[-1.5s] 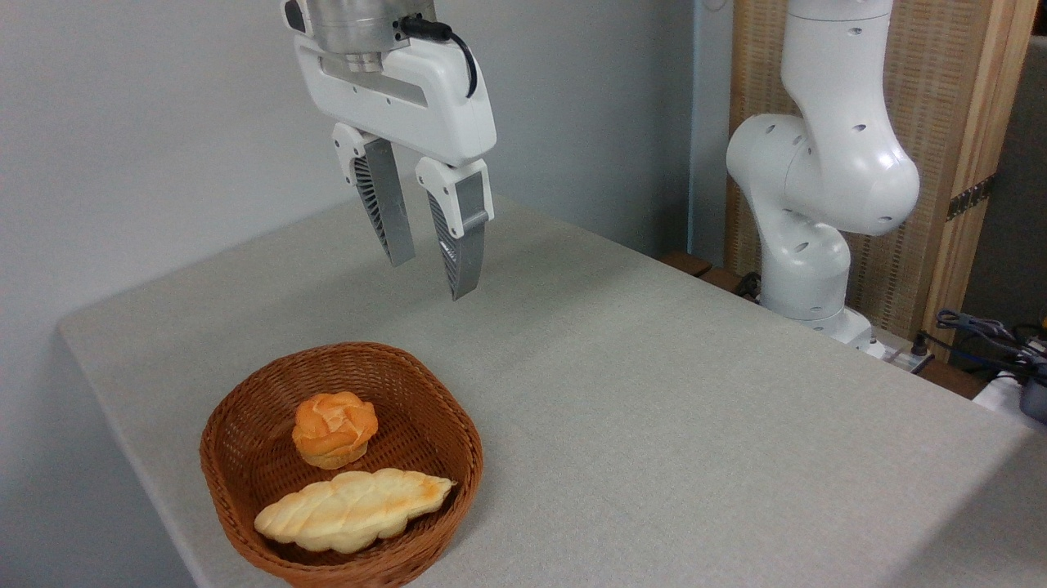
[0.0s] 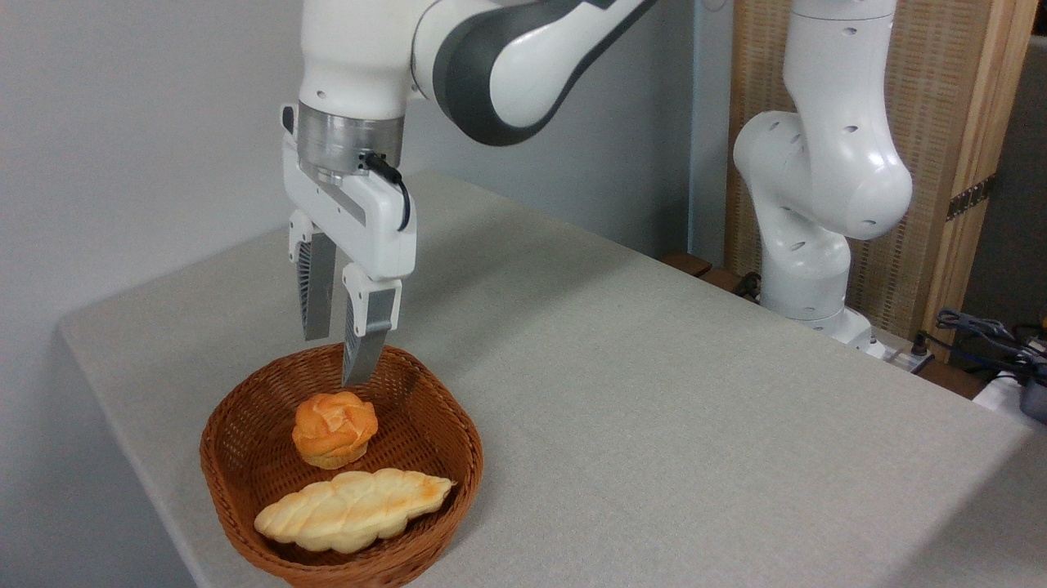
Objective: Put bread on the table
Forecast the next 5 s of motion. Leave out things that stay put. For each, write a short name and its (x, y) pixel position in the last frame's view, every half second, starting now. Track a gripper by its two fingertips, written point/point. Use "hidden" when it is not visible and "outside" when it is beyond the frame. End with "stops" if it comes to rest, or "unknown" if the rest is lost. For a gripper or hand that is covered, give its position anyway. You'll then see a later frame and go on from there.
round orange bread roll: (334, 430) (320, 417) (317, 418) (317, 425) (314, 428) (326, 390) (450, 335) (489, 343) (501, 366) stops
robot gripper: (316, 338)/(355, 384) (317, 398)/(345, 448) (317, 410)/(340, 462) (317, 416)/(334, 457) (316, 415)/(327, 449) (326, 374)/(339, 405) (447, 321)/(461, 348) (477, 319)/(493, 350) (460, 317)/(473, 362) (430, 267)/(459, 313) (403, 259)/(451, 295)

